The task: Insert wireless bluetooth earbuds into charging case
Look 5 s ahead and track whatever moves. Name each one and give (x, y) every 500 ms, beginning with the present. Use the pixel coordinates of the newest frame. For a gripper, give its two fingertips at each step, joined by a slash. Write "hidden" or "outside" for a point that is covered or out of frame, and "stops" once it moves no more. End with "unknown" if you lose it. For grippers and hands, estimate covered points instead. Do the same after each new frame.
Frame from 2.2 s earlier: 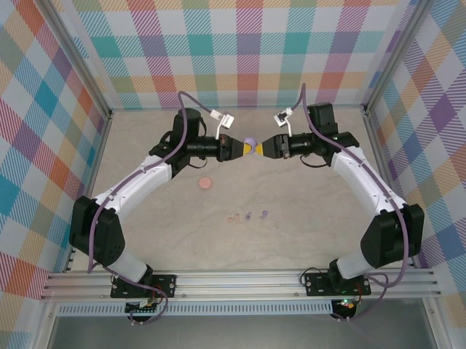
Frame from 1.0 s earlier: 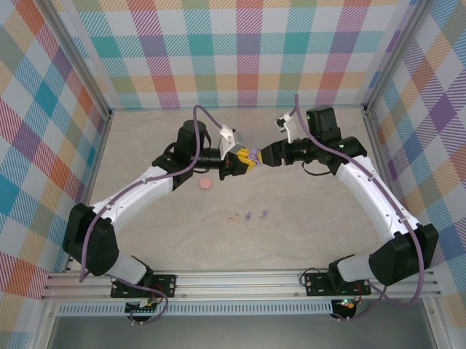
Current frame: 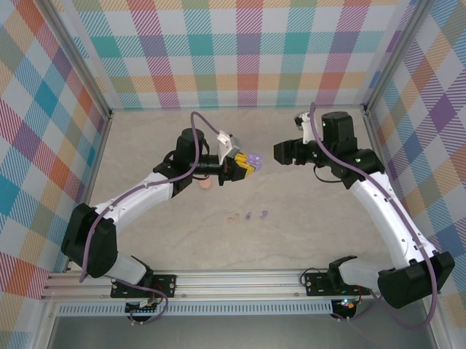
purple charging case: (254, 162) (245, 167) (242, 167) (242, 167) (241, 167) (241, 167) (240, 167) (240, 167) (240, 167) (239, 170) (237, 177)
robot's left gripper: (252, 164)/(253, 168) (243, 169)/(244, 173) (240, 168)/(242, 173) (240, 168)/(242, 173) (240, 169)/(242, 173) (239, 169)/(240, 173) (239, 169)/(240, 173) (238, 169)/(240, 174) (238, 169)/(240, 174) (238, 172)/(239, 177) (236, 181)/(237, 185)
robot's right gripper: (276, 147)/(292, 143) (274, 187)/(288, 189) (266, 210)/(275, 213) (262, 209)/(269, 211) (260, 208)/(266, 209) (257, 209)/(265, 209) (256, 213)/(264, 212) (257, 212)/(265, 212) (259, 212)/(264, 212) (261, 210)/(265, 210) (270, 200)/(274, 200)

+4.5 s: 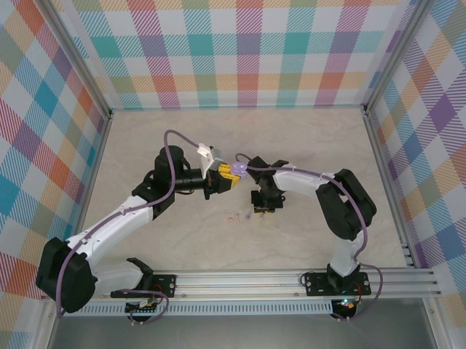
purple charging case: (239, 170) (237, 178) (239, 176) (242, 178) (244, 177) (247, 176) (248, 174) stops
robot's left gripper: (237, 173)/(239, 177) (236, 181)/(237, 185) (238, 178)/(240, 182) (241, 180)/(242, 184) (245, 179)/(247, 183) (248, 177)/(249, 181) (249, 176)/(251, 180) stops
robot's right gripper: (262, 209)/(266, 209) (270, 198)/(274, 198) (273, 179)/(277, 179) (269, 168)/(273, 167) (261, 168)/(265, 167) (256, 168)/(260, 166) (254, 168)/(258, 167) (254, 167)/(258, 166) (254, 167)/(259, 165) (254, 167)/(258, 166) (251, 170)/(258, 168)

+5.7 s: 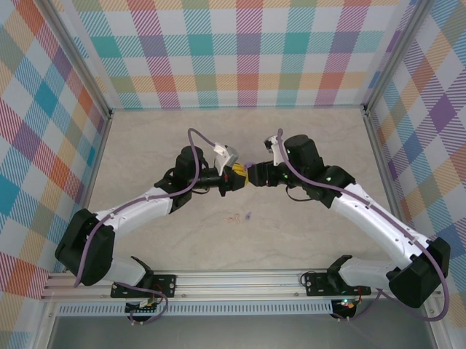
purple charging case: (250, 171) (249, 171) (248, 170) (247, 171) (246, 171) (243, 171) (240, 174) (238, 177) stops
purple earbud: hidden hidden hidden hidden (246, 172) (243, 172) (238, 174) (236, 177) stops
purple earbud: (248, 216) (248, 216) (248, 216) (248, 216) (248, 216) (248, 216) (248, 216) (251, 217) (257, 215) (265, 209) (265, 209)
robot's left gripper: (250, 173)/(252, 176) (250, 172)/(251, 176) (249, 172)/(251, 176) (249, 174)/(251, 178) (244, 173)/(247, 176) (242, 173)/(244, 177) (238, 176)/(239, 181) (236, 178)/(237, 183) stops
robot's right gripper: (249, 169)/(263, 166) (254, 167)/(262, 165) (254, 168)/(262, 166) (252, 169)/(263, 166) (264, 165)/(279, 164) (263, 191)/(277, 191) (251, 207)/(262, 207) (244, 214)/(256, 213) (252, 214)/(260, 213) (261, 207)/(269, 205) (260, 203)/(267, 202)

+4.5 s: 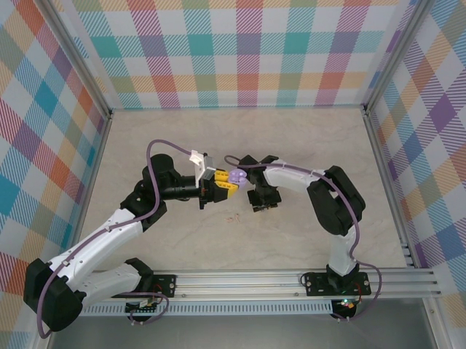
purple earbud: (265, 209) (265, 209) (265, 209) (270, 209) (274, 209) (278, 209) (280, 208) (279, 206) stops
robot's right gripper: (261, 207)/(269, 205) (260, 203)/(267, 202) (259, 207)/(264, 206) (268, 207)/(273, 205) (267, 208)/(273, 207) (272, 210)/(278, 209) (280, 207)/(286, 205) (276, 199)/(287, 200) (275, 201)/(284, 203) (278, 203)/(283, 203) (273, 202)/(279, 200)

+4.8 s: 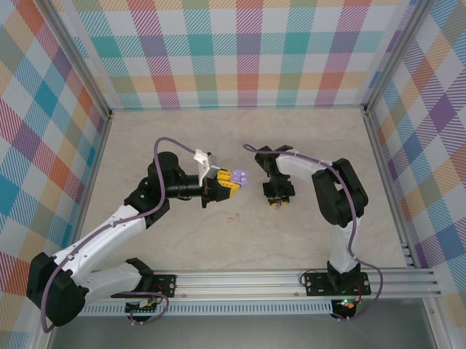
robot's right gripper: (277, 203)/(282, 202) (271, 202)/(280, 200) (269, 202)/(278, 202) (271, 201)/(275, 202) (269, 202)/(274, 200) (267, 201)/(274, 201) (267, 200)/(277, 201) (265, 196)/(273, 198) (267, 198)/(275, 199) stops

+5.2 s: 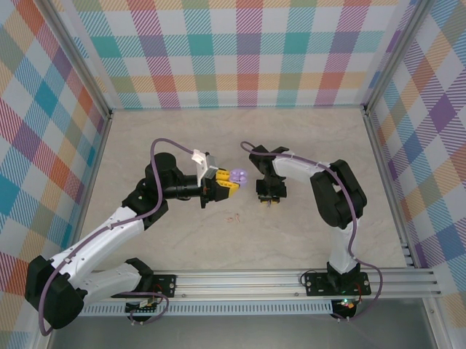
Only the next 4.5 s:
purple charging case: (238, 177) (237, 177) (233, 174) (233, 172) (238, 173) (241, 174) (244, 174) (246, 173) stops
purple earbud: (237, 178) (236, 177) (233, 174) (233, 172) (237, 173) (241, 174) (243, 174) (245, 174) stops
purple earbud: (269, 203) hidden hidden hidden hidden hidden (242, 169) stops
robot's left gripper: (236, 180)/(237, 185) (236, 179)/(237, 183) (230, 173)/(232, 177) (232, 172)/(235, 176) (237, 175)/(239, 178) (242, 176)/(244, 180) (246, 176)/(248, 180) (248, 174)/(249, 178) stops
robot's right gripper: (268, 200)/(272, 200) (269, 190)/(273, 190) (267, 172)/(272, 172) (260, 159)/(265, 158) (248, 158)/(251, 156) (244, 161)/(247, 160) (244, 161)/(247, 159) (245, 160)/(249, 159) stops

